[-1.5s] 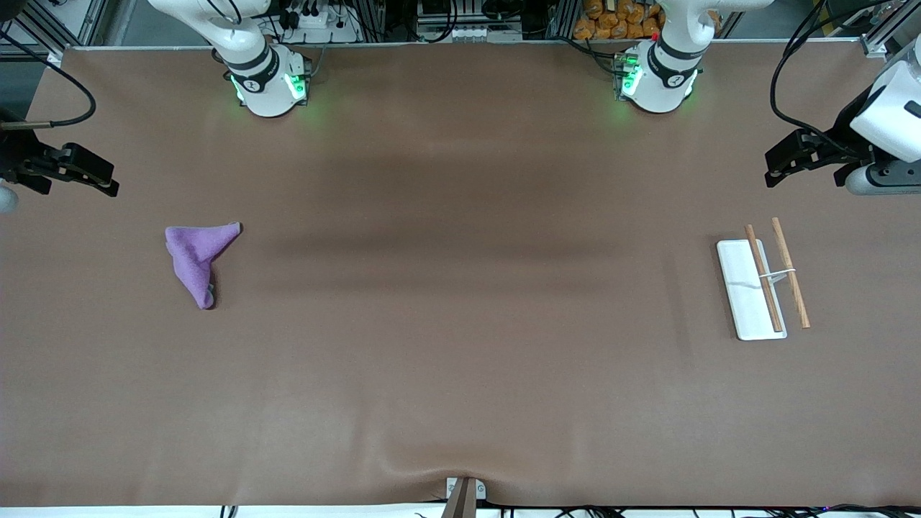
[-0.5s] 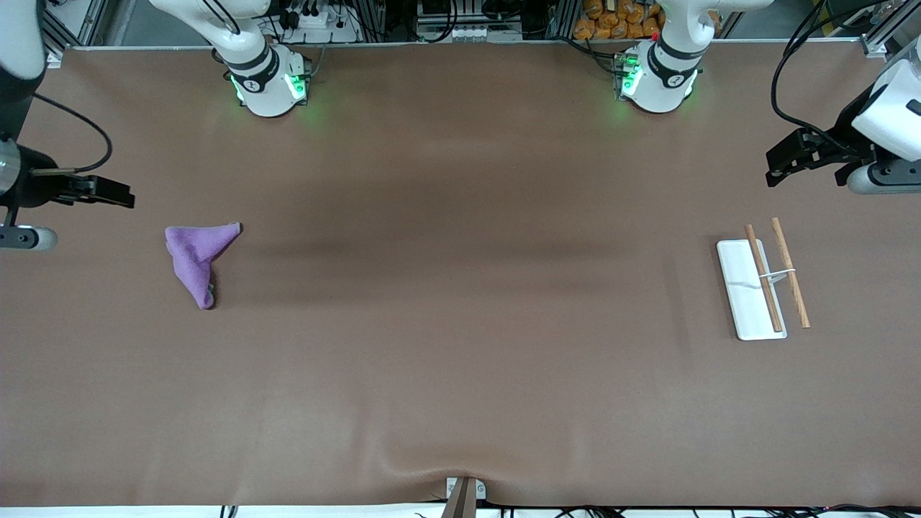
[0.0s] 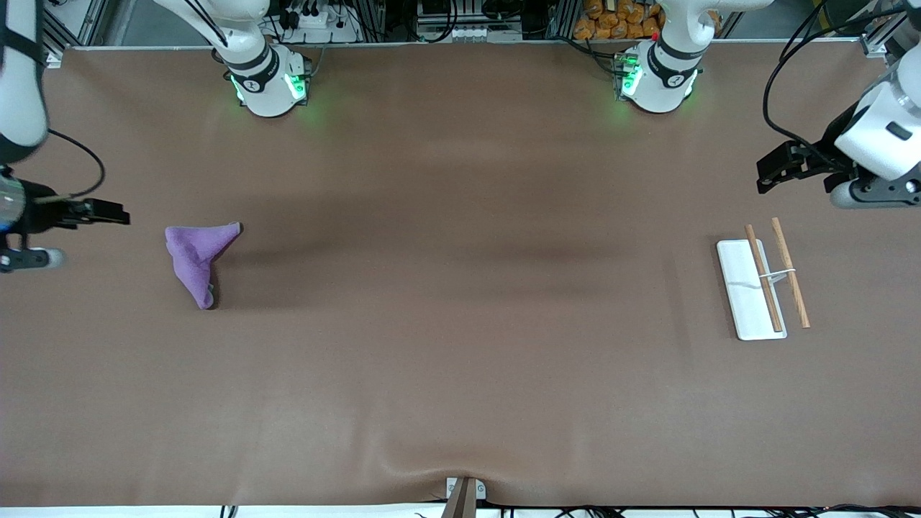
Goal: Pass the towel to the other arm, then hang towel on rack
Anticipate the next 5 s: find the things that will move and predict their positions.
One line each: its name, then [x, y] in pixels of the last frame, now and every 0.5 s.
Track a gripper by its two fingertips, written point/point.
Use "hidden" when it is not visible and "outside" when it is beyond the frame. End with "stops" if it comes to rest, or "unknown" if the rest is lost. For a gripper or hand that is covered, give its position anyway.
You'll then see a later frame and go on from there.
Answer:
purple towel: [199, 256] [199, 256] [199, 256] [199, 256] [202, 255] [204, 252] [228, 239] [274, 221] [309, 215] [370, 200] [414, 203]
robot's left gripper: [762, 189]/[823, 187] [743, 202]/[801, 202] [734, 204]/[791, 204] [730, 205]/[786, 205] [727, 207]/[783, 207] [726, 211]/[782, 211] [714, 212]/[769, 214] [651, 207]/[701, 199] [574, 212]/[614, 188] [511, 212]/[543, 180] [489, 208]/[516, 173]
robot's right gripper: [76, 222]/[124, 218] [99, 248]/[141, 237] [139, 259]/[174, 246] [160, 258]/[187, 244] [176, 254]/[182, 251] [189, 244]/[190, 243] [212, 228]/[214, 228] [255, 215]/[256, 215] [299, 210]/[300, 211] [356, 195]/[356, 196] [426, 187]/[426, 189]

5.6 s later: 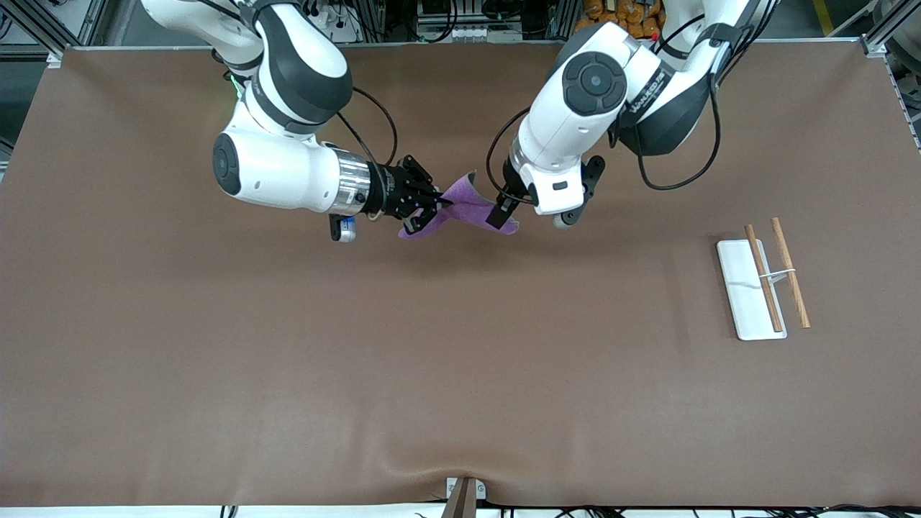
purple towel: [460, 209] [462, 210] [462, 210] [462, 210] [462, 210] [466, 214] [527, 267] [574, 256] [655, 259] [715, 262] [738, 262]
robot's left gripper: [495, 218]/[517, 180] [514, 237]/[532, 198] [514, 232]/[526, 206] [511, 229]/[519, 211] [511, 225]/[515, 218] [513, 225]/[513, 224] [540, 237]/[541, 236] [611, 246]/[612, 245] [705, 249]/[706, 248] [775, 249]/[776, 248] [814, 242]/[815, 242]
robot's right gripper: [449, 200]/[449, 202] [453, 202]/[453, 203] [454, 204]/[454, 205] [454, 204]/[454, 206] [454, 204]/[455, 206] [454, 202]/[455, 207] [450, 189]/[454, 220] [427, 186]/[433, 236] [351, 171]/[371, 213] [271, 178]/[312, 197] [159, 200]/[208, 206]

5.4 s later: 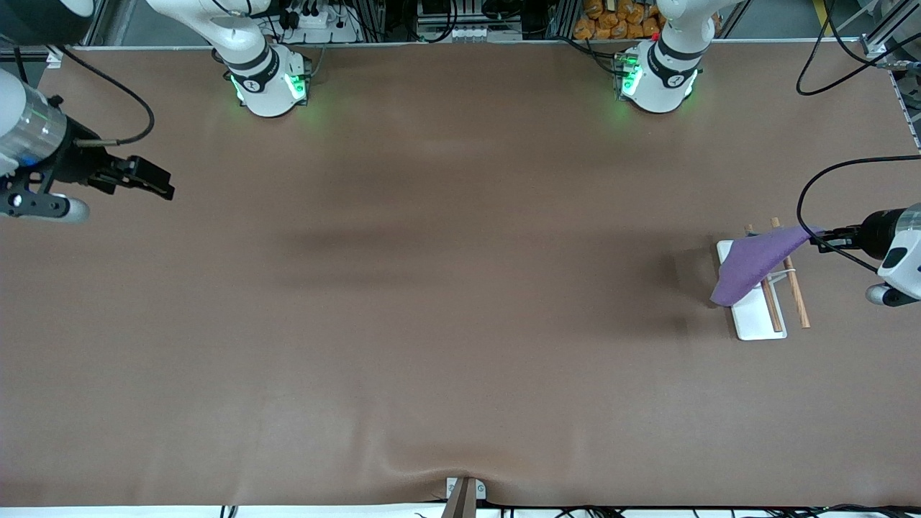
purple towel: [757, 262] [762, 261] [767, 261] [774, 260] [781, 259] [784, 259] [785, 259] [784, 260] stops
robot's left gripper: [813, 238]/[814, 238] [825, 235]/[826, 235] [832, 235]/[834, 235] [839, 241]/[840, 241] [859, 239]/[860, 239] [859, 246]/[861, 246] [868, 244]/[869, 244] [862, 250]/[863, 250] [856, 260]/[857, 260] [857, 264]/[858, 264] [850, 267]/[851, 267]
robot's right gripper: [116, 189]/[170, 194] [104, 194]/[157, 196] [84, 194]/[139, 196] stops

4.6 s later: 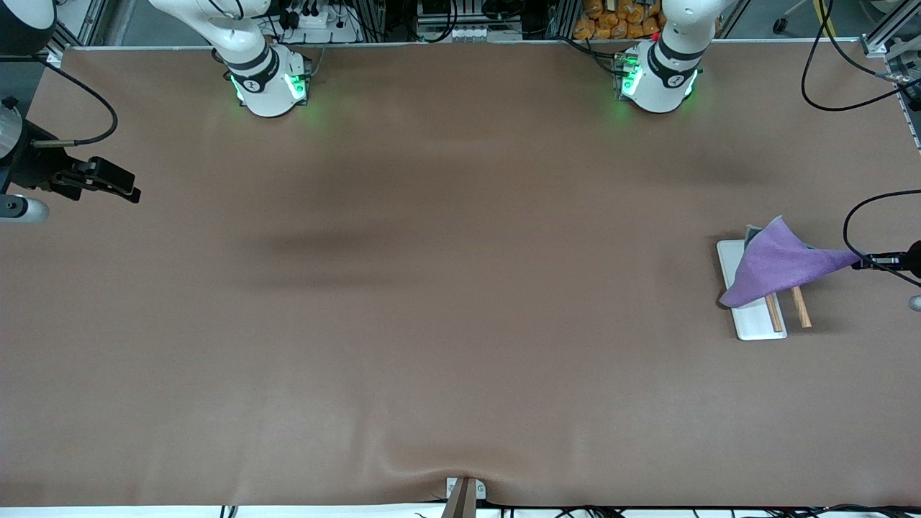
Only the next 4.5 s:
robot's left gripper: [856, 264]/[857, 264] [849, 267]/[850, 267] [840, 268]/[862, 269] [864, 268]/[905, 271] [856, 253]/[905, 257] [820, 237]/[874, 243] [810, 231]/[863, 236] [819, 218]/[877, 220] [808, 198]/[872, 199] [791, 174]/[854, 172]

